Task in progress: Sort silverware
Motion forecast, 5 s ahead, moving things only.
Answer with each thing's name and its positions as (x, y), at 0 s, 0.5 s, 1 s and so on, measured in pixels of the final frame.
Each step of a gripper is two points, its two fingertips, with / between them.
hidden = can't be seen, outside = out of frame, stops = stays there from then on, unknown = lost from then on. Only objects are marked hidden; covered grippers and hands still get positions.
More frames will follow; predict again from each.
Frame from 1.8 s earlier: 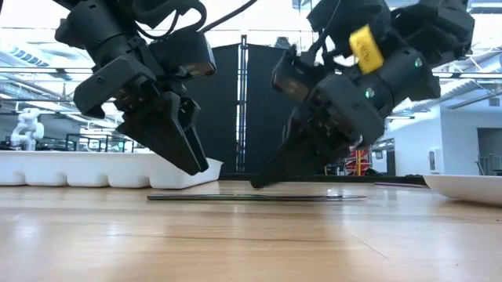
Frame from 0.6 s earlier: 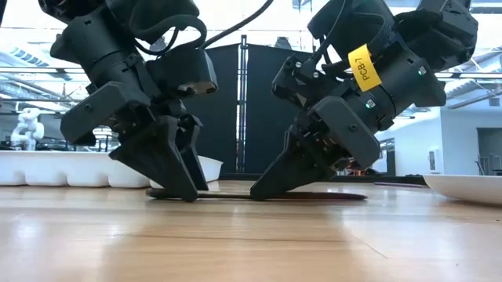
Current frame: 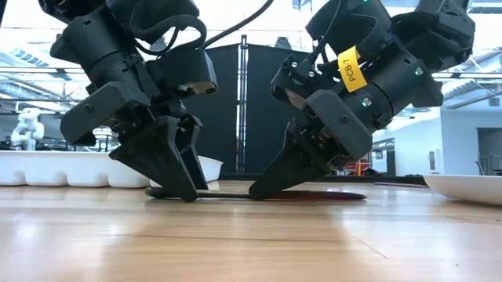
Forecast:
iridescent table knife: (256, 194) (257, 194) (261, 193) (264, 191) (258, 183) (245, 165) (232, 146) (221, 104) (212, 73) (203, 64) (200, 52)
robot's left gripper: (204, 193)/(193, 200) (205, 194)/(201, 197) (205, 194)/(203, 196) (205, 194)/(203, 196) (202, 196)/(201, 198) (204, 192)/(202, 194) (215, 117)/(203, 97) (215, 93)/(202, 55) (206, 82)/(189, 39) (199, 69)/(193, 53) (203, 50)/(203, 50)
robot's right gripper: (258, 204)/(258, 204) (257, 206)/(257, 206) (252, 198)/(253, 198) (252, 180)/(253, 181) (274, 202)/(274, 201) (279, 205)/(279, 205) (264, 168)/(264, 168) (240, 88)/(240, 88) (244, 83)/(244, 83) (238, 75)/(238, 75) (238, 77)/(237, 75)

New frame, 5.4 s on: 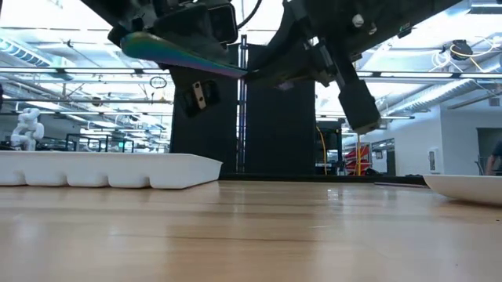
iridescent table knife: (210, 66) (224, 41) (226, 29) (232, 41) (238, 54) (234, 71) (186, 102) (119, 106) (101, 130) (88, 150) hidden
robot's left gripper: (232, 77)/(231, 70) (232, 55)/(228, 19) (236, 34)/outside (241, 31)/outside (246, 38)/(245, 35) (257, 72)/(258, 70) (190, 109)/(190, 108) (118, 115)/(118, 114) (83, 152)/(84, 151) (82, 158)/(85, 156) (81, 159)/(85, 158)
robot's right gripper: (246, 73)/(246, 73) (265, 54)/(265, 54) (262, 44)/(262, 44) (262, 46)/(262, 46) (263, 52)/(260, 39) (278, 60)/(272, 28) (280, 73)/(277, 45) (293, 100)/(290, 75) (298, 124)/(295, 101) stops

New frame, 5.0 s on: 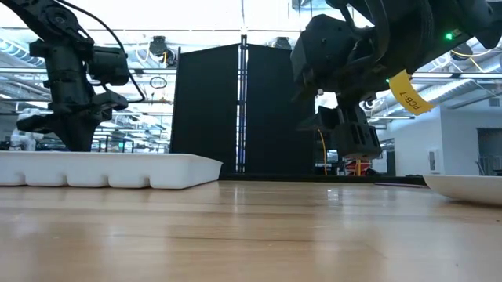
iridescent table knife: (403, 185) (403, 185) (403, 185) (403, 185) (403, 185) (403, 185) (403, 185) (398, 185) (390, 185) stops
robot's left gripper: (81, 159)/(85, 158) (114, 131)/(117, 129) (175, 75)/(175, 72) outside outside stops
robot's right gripper: (298, 127)/(295, 104) (293, 134)/(292, 114) (334, 142)/(335, 134) (380, 151)/(387, 147) (391, 166)/(400, 164) (402, 184)/(407, 183) (394, 183)/(399, 182) (392, 187)/(397, 186) (359, 183)/(364, 185) (323, 172)/(328, 173) (338, 173)/(342, 174)

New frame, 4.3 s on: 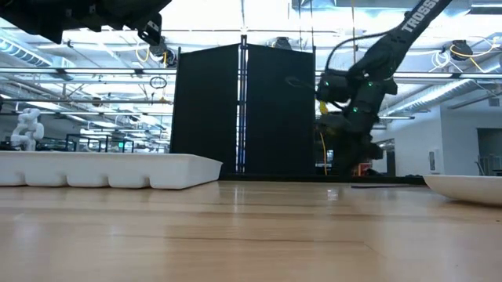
iridescent table knife: (388, 186) (389, 186) (389, 186) (389, 186) (391, 186) (344, 190) (298, 193) (269, 196) (253, 198) stops
robot's left gripper: outside outside outside outside outside outside outside outside outside (193, 94)/(190, 89) (196, 145)/(192, 137)
robot's right gripper: (334, 178)/(339, 181) (335, 172)/(339, 173) (383, 178)/(389, 177) (393, 178)/(396, 178) (404, 192)/(404, 192) (375, 190)/(375, 190) (337, 199)/(337, 199) (266, 142)/(266, 142) (332, 175)/(332, 175) (319, 185)/(319, 185) (318, 185)/(318, 185)

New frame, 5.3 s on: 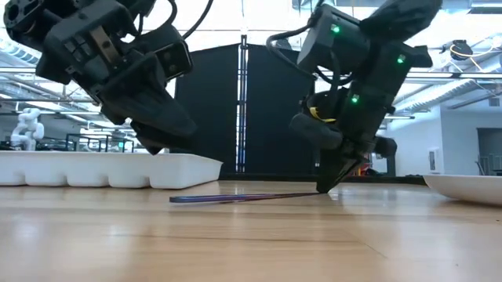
iridescent table knife: (249, 197) (249, 197) (248, 197) (243, 197) (239, 196) (237, 196) (238, 196) (240, 196) (242, 196) (250, 196) (259, 195)
robot's left gripper: (201, 146)/(194, 131) (212, 157)/(207, 144) (237, 177)/(243, 175) (220, 192)/(226, 193) (201, 202)/(205, 207) (200, 204)/(202, 207) (201, 204)/(202, 206) (202, 203)/(203, 206) (207, 200)/(208, 203) (210, 197)/(211, 200) (226, 188)/(226, 189)
robot's right gripper: (323, 201)/(323, 201) (329, 209)/(329, 209) (330, 210)/(330, 210) (329, 210)/(329, 210) (327, 210)/(327, 210) (327, 210)/(327, 210) (324, 205)/(324, 205) (318, 177)/(318, 177) (303, 169)/(303, 169) (278, 164)/(278, 164) (273, 160)/(273, 160)

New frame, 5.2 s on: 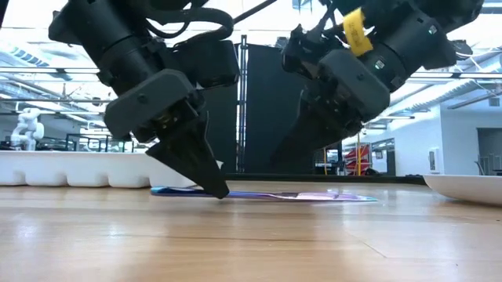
iridescent table knife: (263, 195) (255, 198) (255, 198) (255, 198) (264, 198) (264, 198) (275, 199) (291, 200) stops
robot's left gripper: (224, 189)/(224, 191) (225, 188)/(225, 190) (226, 187)/(226, 189) (228, 185)/(228, 187) (231, 179)/(233, 184) (228, 200)/(228, 207) (221, 208)/(221, 216) (219, 212)/(218, 218) (216, 216)/(215, 218) (215, 217)/(215, 218) (229, 207)/(229, 208)
robot's right gripper: (269, 164)/(270, 164) (252, 192)/(251, 187) (250, 190)/(249, 184) (251, 200)/(250, 197) (253, 207)/(253, 207) (251, 205)/(251, 205) (249, 181)/(249, 181) (296, 195)/(296, 195) (330, 147)/(330, 147) (387, 196)/(387, 196) (386, 198)/(386, 198)

